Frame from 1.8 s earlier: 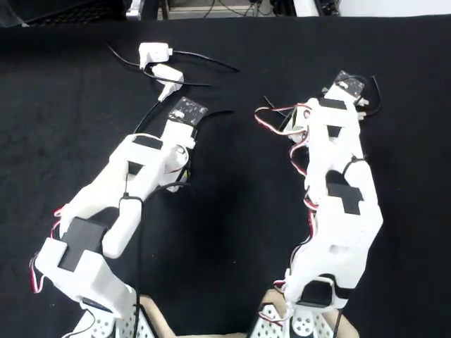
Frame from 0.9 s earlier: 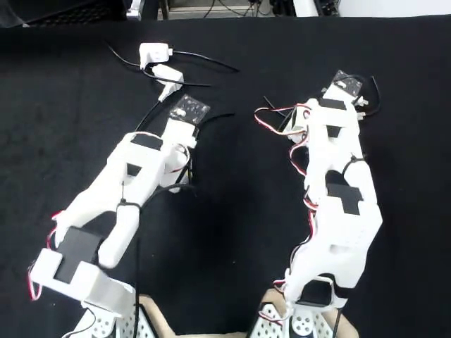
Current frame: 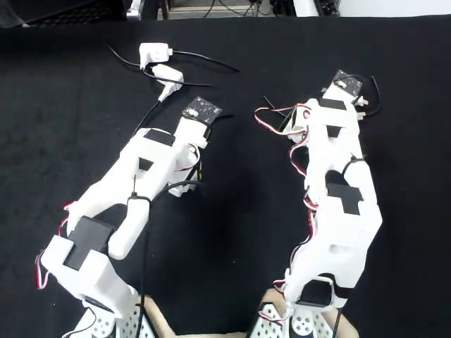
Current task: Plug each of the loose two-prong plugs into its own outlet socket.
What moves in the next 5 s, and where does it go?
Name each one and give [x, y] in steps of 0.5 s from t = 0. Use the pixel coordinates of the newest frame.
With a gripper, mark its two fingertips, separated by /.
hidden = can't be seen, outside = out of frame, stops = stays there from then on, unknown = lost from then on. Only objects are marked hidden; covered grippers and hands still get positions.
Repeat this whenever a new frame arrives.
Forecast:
white outlet socket with black cord: [183, 179] [182, 178] [181, 177] [180, 177] [188, 182] [194, 187] stops
left gripper: [177, 169]/[197, 176] [174, 168]/[195, 174] [172, 166]/[193, 173] [169, 165]/[190, 171] [189, 164]/[209, 172] [192, 160]/[211, 168] [134, 145]/[150, 146] [122, 144]/[133, 144] stops
right gripper: [320, 122]/[333, 125] [320, 122]/[333, 125] [320, 122]/[333, 125] [320, 122]/[333, 125] [320, 122]/[333, 125] [320, 121]/[332, 124] [325, 117]/[337, 120] [351, 110]/[361, 115] [359, 115]/[369, 120] [374, 127]/[385, 132] [379, 130]/[389, 135]

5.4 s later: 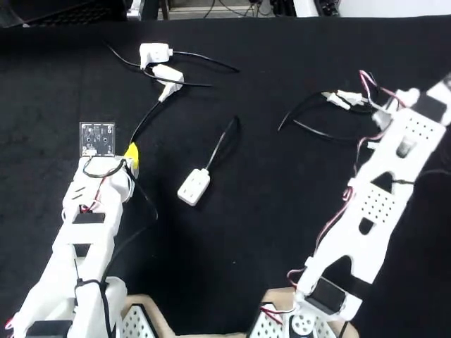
white two-prong plug with black cord: [381, 146] hidden hidden hidden [216, 117] [184, 145] [151, 174] hidden hidden hidden hidden
left gripper: [122, 144]/[133, 144] [122, 144]/[133, 144] [122, 144]/[133, 144] [114, 145]/[126, 144] [98, 150]/[111, 148] [89, 156]/[101, 154] [79, 163]/[92, 161] [86, 167]/[102, 164] [104, 169]/[123, 166] [122, 171]/[145, 168] [129, 172]/[154, 167]
right gripper: [386, 139]/[396, 144] [385, 140]/[395, 145] [367, 124]/[377, 129] [297, 101]/[307, 103] [217, 114]/[227, 112] [180, 143]/[192, 138] [144, 172]/[157, 164] [166, 170]/[181, 163] [228, 148]/[245, 144] [290, 126]/[308, 126] [315, 118]/[334, 119]

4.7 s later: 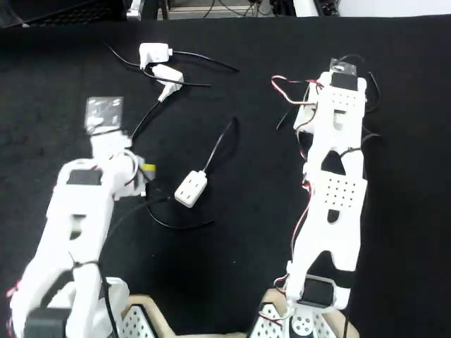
white two-prong plug with black cord: hidden hidden hidden hidden [142, 185] [142, 185] [144, 185] [144, 185] hidden hidden [174, 163]
left gripper: [129, 172]/[154, 168] [129, 172]/[155, 167] [131, 178]/[156, 173] [130, 182]/[154, 177] [131, 186]/[149, 180] [132, 187]/[148, 181] [139, 187]/[151, 183] [139, 187]/[150, 184] [148, 176]/[159, 176] [156, 166]/[168, 169] [170, 158]/[182, 167]

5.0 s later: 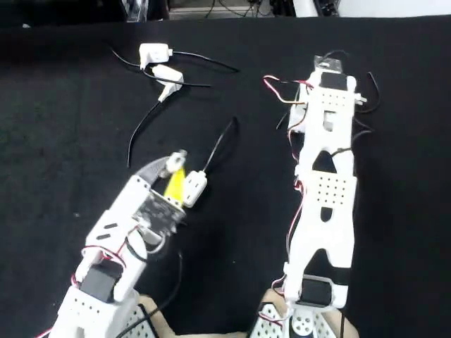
white two-prong plug with black cord: [174, 163] [192, 182] [181, 183] [184, 183] [186, 183] [187, 183] [183, 184] [181, 187] hidden hidden hidden
left gripper: [170, 158]/[182, 167] [191, 173]/[201, 184] [180, 176]/[191, 187] [182, 176]/[193, 187] [184, 176]/[195, 187] [185, 175]/[196, 187] [181, 176]/[192, 187] [177, 178]/[191, 188] stops
right gripper: [307, 120]/[327, 121] [273, 118]/[293, 115] [256, 111]/[275, 106] [231, 132]/[246, 124] [205, 153]/[217, 142] [189, 165]/[198, 152] [184, 167]/[193, 154] [183, 182]/[192, 169] [174, 200]/[181, 186] stops

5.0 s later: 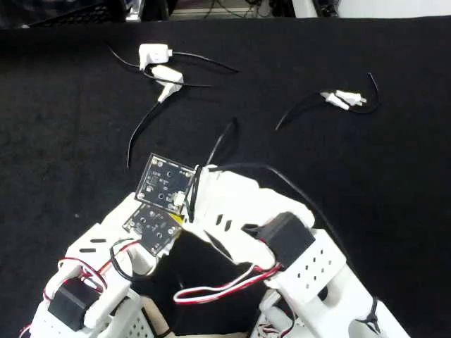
white two-prong plug with black cord: hidden [175, 192] [178, 192] [179, 192] [176, 190] [169, 187] [160, 184] hidden hidden hidden hidden
left gripper: [175, 180]/[190, 190] [175, 183]/[185, 192] [179, 181]/[189, 191] [181, 181]/[191, 190] [177, 180]/[187, 189] [168, 178]/[179, 185] [159, 176]/[169, 182] [165, 186]/[176, 192] [123, 188]/[134, 191] [82, 187]/[93, 187] [70, 188]/[82, 187]
right gripper: [172, 198]/[179, 184] [207, 183]/[216, 172] [201, 183]/[211, 172] [196, 182]/[206, 171] [204, 171]/[215, 163] [231, 146]/[244, 143] [255, 135]/[268, 134] [268, 150]/[281, 149] [248, 166]/[259, 161] [210, 185]/[220, 177] [190, 188]/[199, 179]

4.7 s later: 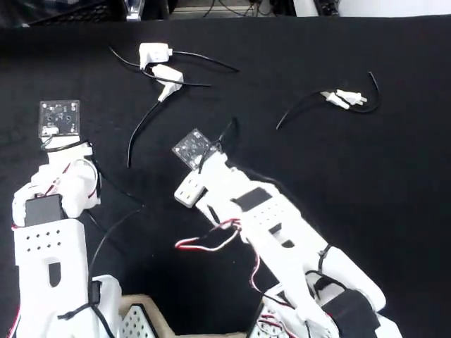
white outlet socket with black cord: [191, 189] [181, 178] [170, 168] [161, 161] [161, 161] [161, 161] [161, 161] [165, 166] [170, 172] [174, 177] [174, 177]
left gripper: [74, 187]/[85, 187] [68, 188]/[79, 187] [62, 189]/[74, 187] [61, 190]/[72, 188] [63, 190]/[74, 188] [63, 190]/[74, 188] [63, 190]/[75, 188] [66, 190]/[77, 188] [69, 191]/[81, 189] stops
right gripper: [197, 193]/[206, 184] [185, 184]/[194, 175] [174, 175]/[182, 167] [167, 170]/[175, 161] [165, 163]/[174, 155] [165, 164]/[174, 156] [168, 169]/[177, 160] [172, 173]/[180, 164] [174, 176]/[183, 168] [182, 178]/[191, 169] [204, 161]/[214, 154]

